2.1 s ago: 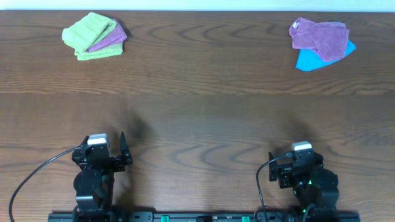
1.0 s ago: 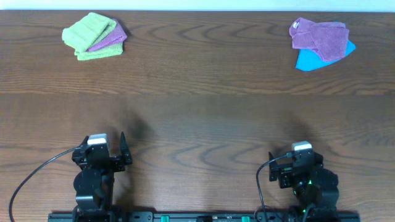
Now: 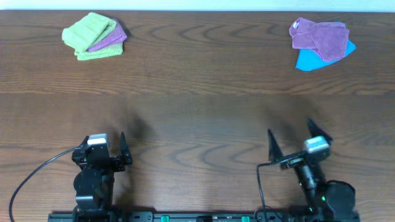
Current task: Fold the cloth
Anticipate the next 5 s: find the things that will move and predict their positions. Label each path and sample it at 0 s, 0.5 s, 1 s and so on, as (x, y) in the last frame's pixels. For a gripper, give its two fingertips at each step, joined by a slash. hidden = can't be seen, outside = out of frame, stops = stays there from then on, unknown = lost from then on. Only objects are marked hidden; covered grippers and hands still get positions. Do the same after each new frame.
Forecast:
purple cloth with white tag: (322, 38) (322, 38) (322, 38) (322, 38) (322, 38) (322, 38) (322, 38) (322, 38) (322, 38) (322, 38) (315, 44)
robot's right gripper: (269, 130)/(304, 119) (293, 76)/(327, 75) (319, 32)/(348, 39) (323, 41)/(349, 51) (307, 52)/(334, 54) (314, 57)/(342, 54) (320, 57)/(347, 54) (319, 51)/(346, 48) (320, 53)/(346, 50) (334, 54)/(334, 54) (325, 48)/(325, 48)

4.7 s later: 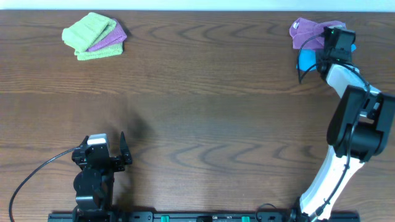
purple cloth with white tag: (322, 38) (310, 48) (298, 67) (288, 127) (276, 162) (241, 123) (217, 97) (217, 97) (217, 97) (218, 97) (223, 93)
robot's right gripper: (335, 52)/(335, 52) (324, 38)/(324, 38) (328, 26)/(328, 26) (322, 93)/(322, 93) (292, 131)/(292, 131) (226, 93)/(252, 82) (242, 93)/(256, 86) (252, 100)/(266, 94) (245, 102)/(256, 98) (248, 97)/(251, 97) (251, 87)/(251, 87)

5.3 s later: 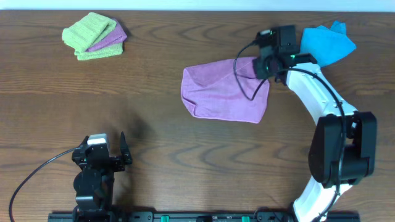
purple cloth with white tag: (226, 91) (239, 84) stops
robot's left gripper: (90, 136)/(122, 133) (90, 136)/(122, 133) (90, 136)/(122, 133) (90, 136)/(122, 133) (90, 136)/(122, 133) (94, 135)/(125, 133) (155, 139)/(173, 171) (165, 155)/(176, 192) (151, 118)/(172, 141) (197, 77)/(216, 90) (200, 44)/(221, 57)
robot's right gripper: (263, 63)/(263, 63) (259, 70)/(288, 63) (223, 84)/(236, 78) (218, 89)/(232, 79) (225, 90)/(245, 77) (241, 115)/(273, 93) (286, 188)/(323, 165) (288, 196)/(324, 174) (302, 201)/(340, 190) (298, 185)/(337, 177) (313, 166)/(356, 164)

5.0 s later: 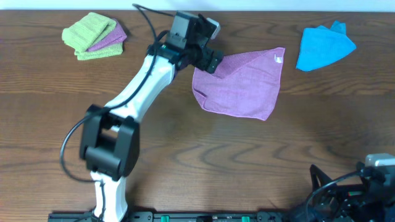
purple cloth with white tag: (239, 84) (239, 84) (239, 84) (239, 84) (239, 84) (239, 84) (239, 84) (239, 84) (239, 84) (239, 83) (232, 78)
robot's left gripper: (200, 44)/(221, 58) (196, 54)/(216, 70) (201, 63)/(218, 82) (212, 56)/(225, 75) (212, 60)/(220, 82) (216, 60)/(221, 84) (218, 63)/(222, 85) (219, 63)/(222, 78) (219, 71)/(220, 76) (215, 57)/(215, 58) (196, 33)/(202, 45)
robot's right gripper: (312, 166)/(355, 164) (316, 165)/(360, 164) (315, 168)/(360, 167) (315, 169)/(360, 167) (316, 170)/(361, 168) (317, 169)/(362, 168) (317, 169)/(362, 168) (317, 169)/(362, 167) (317, 167)/(362, 166) (317, 167)/(361, 165) (311, 164)/(355, 162)

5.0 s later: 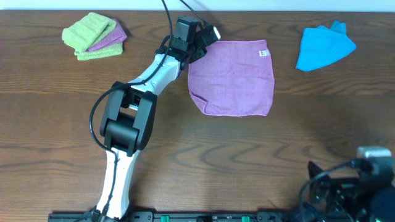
robot's left gripper: (195, 31)/(204, 47) (180, 49)/(198, 66) (177, 43)/(200, 63) (188, 83)/(211, 96) (171, 113)/(201, 127) (169, 112)/(195, 117) (176, 104)/(197, 104) (191, 95)/(213, 99) (206, 99)/(215, 101) (211, 96)/(211, 96) (208, 96)/(208, 96)
robot's right gripper: (309, 163)/(353, 161) (289, 124)/(332, 122) (308, 130)/(352, 131) (309, 182)/(354, 179) (307, 204)/(350, 197) (286, 166)/(324, 158) (269, 110)/(301, 110) (277, 104)/(307, 105) (278, 107)/(309, 106) stops

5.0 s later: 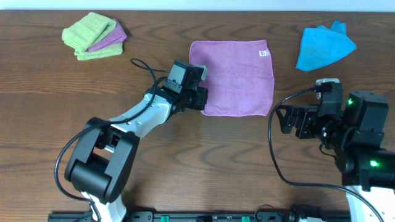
purple cloth with white tag: (231, 78) (231, 78) (231, 78) (231, 78) (231, 78) (231, 78) (231, 78) (230, 79) (227, 82) (222, 86) (218, 89)
robot's left gripper: (208, 96)/(208, 96) (204, 101)/(205, 101) (199, 108)/(199, 108) (197, 108)/(198, 108) (195, 93)/(196, 93) (204, 97)/(204, 97) (204, 101)/(204, 101) (195, 108)/(196, 108) (187, 114)/(187, 114) (175, 119)/(175, 119) (174, 109)/(175, 109)

